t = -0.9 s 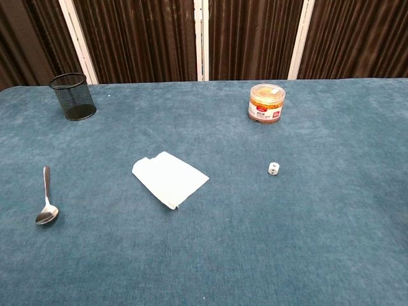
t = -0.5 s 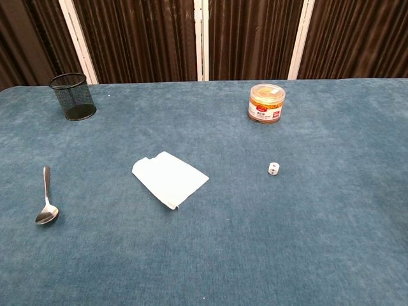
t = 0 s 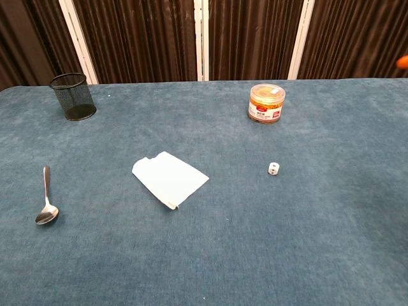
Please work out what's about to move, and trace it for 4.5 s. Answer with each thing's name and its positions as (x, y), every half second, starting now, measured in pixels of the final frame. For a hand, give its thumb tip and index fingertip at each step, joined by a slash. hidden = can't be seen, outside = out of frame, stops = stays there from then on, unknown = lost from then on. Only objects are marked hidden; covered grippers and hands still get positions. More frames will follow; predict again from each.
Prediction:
small white die: (273, 168) (273, 168) (273, 168) (273, 168) (273, 169) (271, 170) (262, 149) (282, 81) (310, 155) (309, 157)
robot hand with orange fingertips: (407, 118)/(398, 64) (316, 144)/(307, 112) (288, 161)/(284, 135) (281, 175)/(279, 157) (276, 175)/(275, 163) (272, 173)/(272, 165) (262, 152)/(262, 143) (283, 83)/(281, 74) (337, 93)/(326, 59) outside

